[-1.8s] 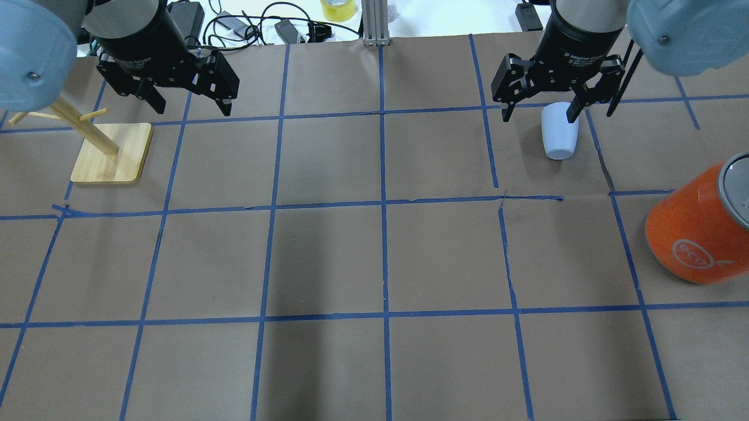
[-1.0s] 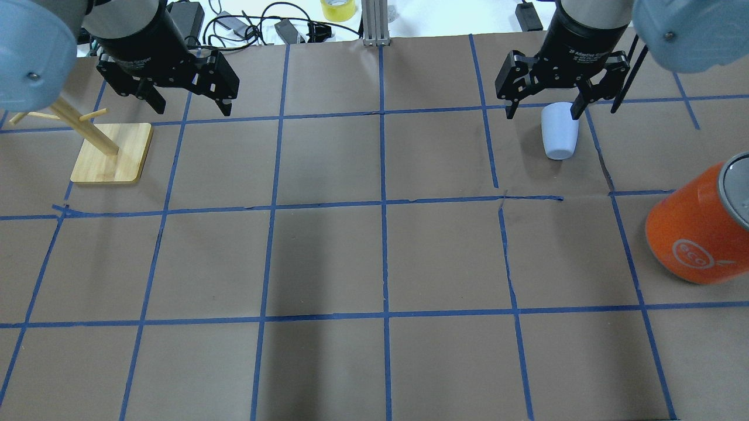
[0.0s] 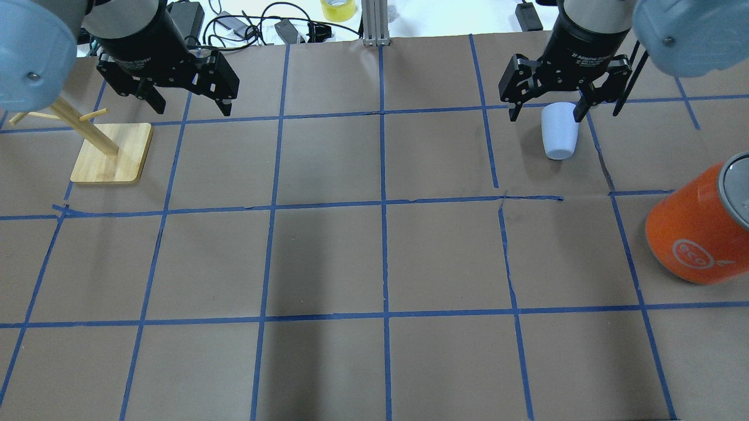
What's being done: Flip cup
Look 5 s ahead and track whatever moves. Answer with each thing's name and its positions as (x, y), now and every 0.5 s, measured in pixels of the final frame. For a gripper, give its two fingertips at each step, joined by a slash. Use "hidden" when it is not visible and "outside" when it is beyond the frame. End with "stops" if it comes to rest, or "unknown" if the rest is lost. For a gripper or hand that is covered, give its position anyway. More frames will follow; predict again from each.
pale blue cup: (559, 131) (559, 131) (559, 131) (559, 131) (559, 131) (559, 131) (560, 127) (533, 116) (449, 111) (384, 125) (348, 151)
robot's right gripper: (513, 117)/(573, 118) (540, 105)/(598, 107) (550, 94)/(599, 96) (540, 102)/(584, 105) (541, 114)/(582, 118) (536, 126)/(575, 130) (538, 129)/(571, 131) (520, 112)/(555, 108) (430, 116)/(455, 93) (369, 144)/(372, 112) (341, 171)/(339, 139)

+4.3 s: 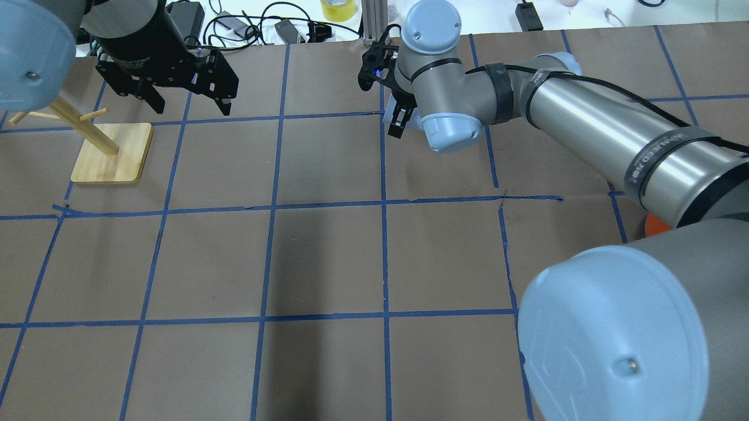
pale blue cup: (401, 112) (365, 138) (341, 161) (338, 172) (334, 177) (331, 179) (322, 179) stops
robot's left gripper: (165, 109)/(226, 110) (165, 109)/(226, 110) (165, 109)/(225, 110) (165, 109)/(225, 110) (165, 109)/(225, 110) (165, 109)/(225, 110) (165, 109)/(225, 110) (167, 111)/(227, 112) (167, 119)/(224, 116) (201, 145)/(246, 135) (254, 158)/(288, 147)
robot's right gripper: (396, 129)/(408, 98) (352, 161)/(349, 129) (335, 180)/(334, 148) (333, 190)/(332, 159) (327, 196)/(325, 166) (325, 197)/(323, 166) (324, 195)/(323, 158) (333, 177)/(344, 138) (404, 142)/(443, 118) (457, 123)/(508, 115) (485, 126)/(539, 123)

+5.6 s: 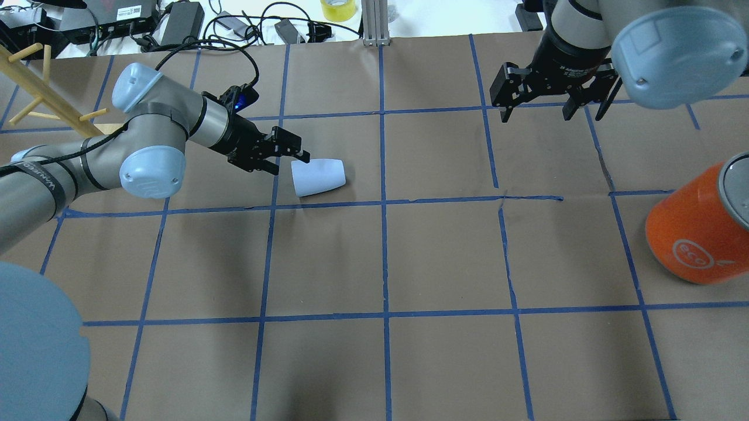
pale blue cup: (318, 177) (319, 177) (322, 174) (318, 163) (298, 145) (236, 127) (223, 132) (212, 137) stops
robot's left gripper: (280, 169)/(309, 157) (298, 171)/(321, 157) (312, 165)/(325, 155) (322, 154)/(323, 153) (303, 132)/(304, 131) (245, 114)/(247, 114) (224, 123)/(226, 124) (225, 130)/(227, 130) (207, 120)/(232, 122) (185, 112)/(232, 115) (182, 113)/(241, 115)

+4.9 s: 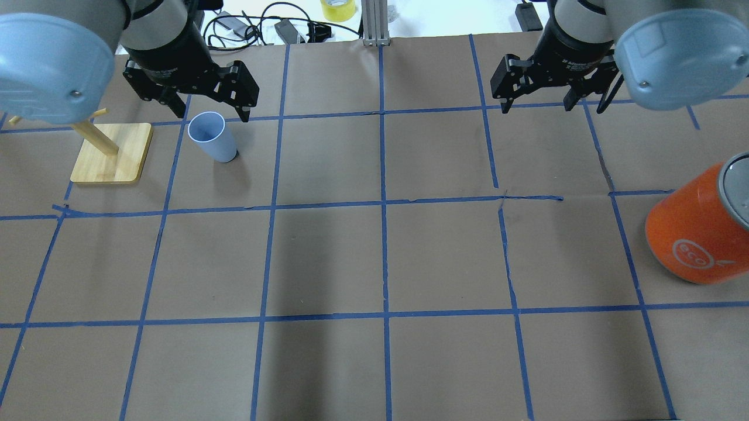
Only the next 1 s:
robot's left gripper: (186, 113)/(244, 116) (153, 110)/(218, 112) (152, 109)/(215, 110)

